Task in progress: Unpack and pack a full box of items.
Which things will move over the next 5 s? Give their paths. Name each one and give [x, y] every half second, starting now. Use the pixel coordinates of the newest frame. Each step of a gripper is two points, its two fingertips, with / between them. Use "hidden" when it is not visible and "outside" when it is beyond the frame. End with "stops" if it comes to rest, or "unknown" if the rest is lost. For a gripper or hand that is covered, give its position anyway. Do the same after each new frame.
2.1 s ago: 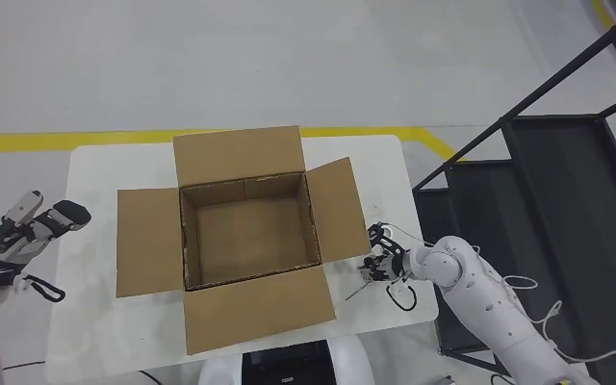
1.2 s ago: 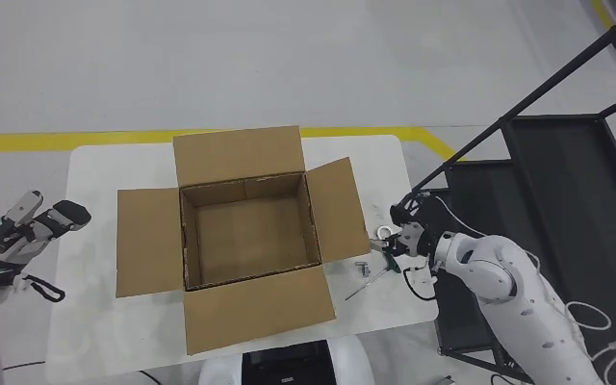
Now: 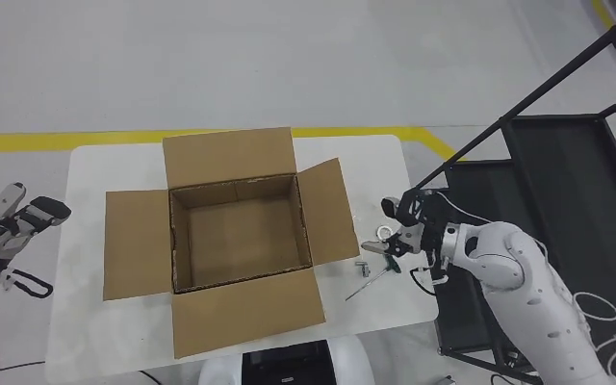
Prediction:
small metal bracket: [363, 269] [363, 269] [363, 269] [363, 269] [363, 260] [377, 233] hidden hidden hidden [278, 218] [278, 218]
robot's right gripper: [361, 250]/[382, 203] [364, 296]/[375, 245] [354, 292]/[374, 248] [354, 289]/[372, 255] [362, 266]/[363, 265] [379, 241]/[380, 240] [361, 189]/[362, 188] [254, 216]/[254, 214] [244, 239]/[247, 207] [284, 234]/[304, 169] [373, 238]/[414, 193]

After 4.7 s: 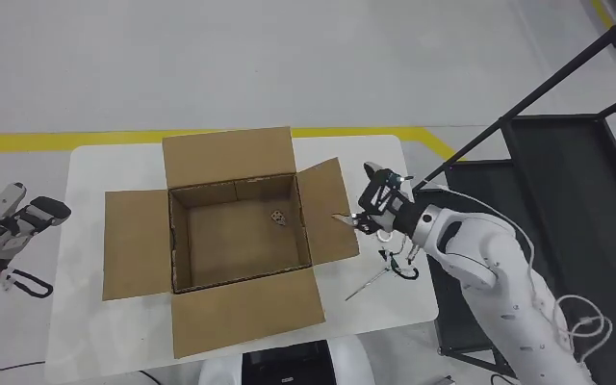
green T-handle hex key: [377, 274] [377, 274] [377, 274] [377, 274] [377, 274] [382, 265] [395, 243] [408, 221] [379, 200] [350, 178] [286, 195]
robot's right gripper: [330, 222]/[366, 165] [381, 264]/[412, 217] [382, 288]/[409, 248] [377, 282]/[409, 255] [378, 267]/[398, 254] [387, 260]/[389, 259] [396, 246]/[398, 245] [428, 204]/[430, 203] [434, 165]/[437, 163] [407, 137]/[411, 136] [285, 174]/[287, 171]

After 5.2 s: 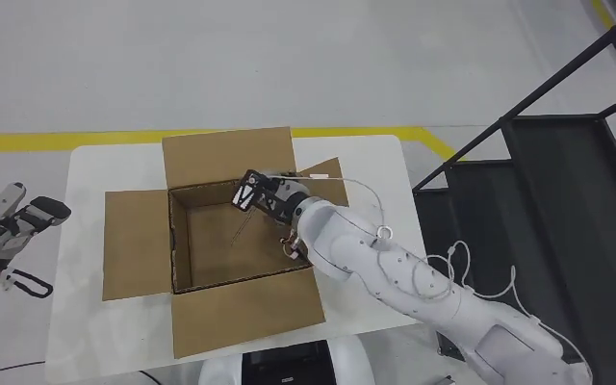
green T-handle hex key: [252, 212] [259, 220] [260, 229] [260, 229] [260, 229] [260, 229] [260, 229] [260, 229] [260, 229] [255, 231] [251, 233]
white tape roll: [384, 233] [384, 233] hidden [384, 233] [384, 233] [384, 233] [384, 233] [384, 233] [382, 234] [392, 218] [351, 197]
robot's right gripper: [263, 181]/[265, 179] [248, 206]/[275, 164] [319, 178]/[377, 140] [392, 198]/[451, 182] [378, 212]/[417, 208] [378, 229]/[406, 228] [375, 232]/[404, 232] [378, 231]/[398, 231] [378, 233]/[395, 234] [391, 221]/[391, 221] [390, 171]/[391, 170]

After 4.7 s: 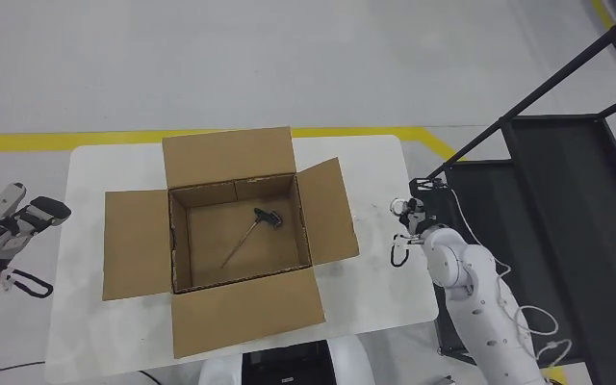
white tape roll: [398, 207] [319, 190] [257, 215] hidden [243, 212] stops
robot's left gripper: [63, 198]/[15, 187] [63, 198]/[15, 187] [63, 198]/[15, 187] [63, 198]/[15, 187] [63, 198]/[15, 187] [53, 201]/[17, 190] [68, 218]/[31, 212] [69, 217]/[33, 211] [105, 216]/[97, 204] [128, 202]/[90, 198] [187, 218]/[165, 219]
robot's right gripper: [403, 205]/[404, 205] [344, 163]/[345, 163] [250, 212]/[251, 211] [246, 240]/[261, 202] [285, 214]/[316, 158] [350, 209]/[375, 166] [377, 204]/[380, 181] [376, 204]/[378, 183] [370, 199]/[357, 203] [334, 225]/[318, 229] [305, 244]/[294, 250]

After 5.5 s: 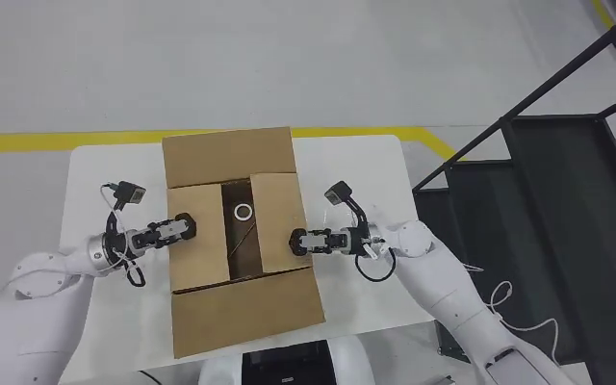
cardboard box: [238, 236] [238, 236] [238, 232] [237, 226] [237, 224] [237, 224] [236, 224] [236, 224] [235, 223] [233, 233] [233, 235]
robot's left gripper: [195, 224]/[184, 225] [182, 211]/[163, 215] [171, 204]/[150, 208] [149, 195]/[124, 195] [156, 206]/[118, 209] [186, 239]/[173, 252] [185, 244]/[181, 262] [181, 252]/[175, 272] [178, 250]/[169, 272] [176, 250]/[167, 271] [180, 253]/[173, 275]
robot's right gripper: [303, 242]/[290, 242] [338, 252]/[336, 263] [319, 297]/[312, 308] [326, 261]/[296, 271] [293, 240]/[286, 242] [288, 233]/[285, 233] [308, 182]/[301, 183] [297, 138]/[307, 143] [278, 137]/[287, 148] [275, 140]/[274, 147] [280, 190]/[281, 188]

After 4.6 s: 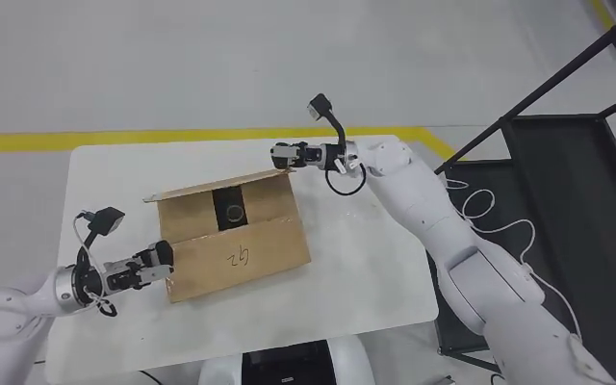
robot's left gripper: [177, 251]/[169, 272] [180, 251]/[173, 274] [173, 232]/[162, 251] [175, 232]/[173, 249] [173, 234]/[169, 252] stops
robot's right gripper: [274, 151]/[273, 156] [283, 195]/[284, 194] [288, 191]/[288, 196] [300, 180]/[294, 186] [339, 203]/[351, 204] [365, 208]/[390, 205] [364, 206]/[393, 206] [365, 208]/[380, 208] [363, 215]/[387, 213] [370, 214]/[370, 214] [364, 211]/[364, 211]

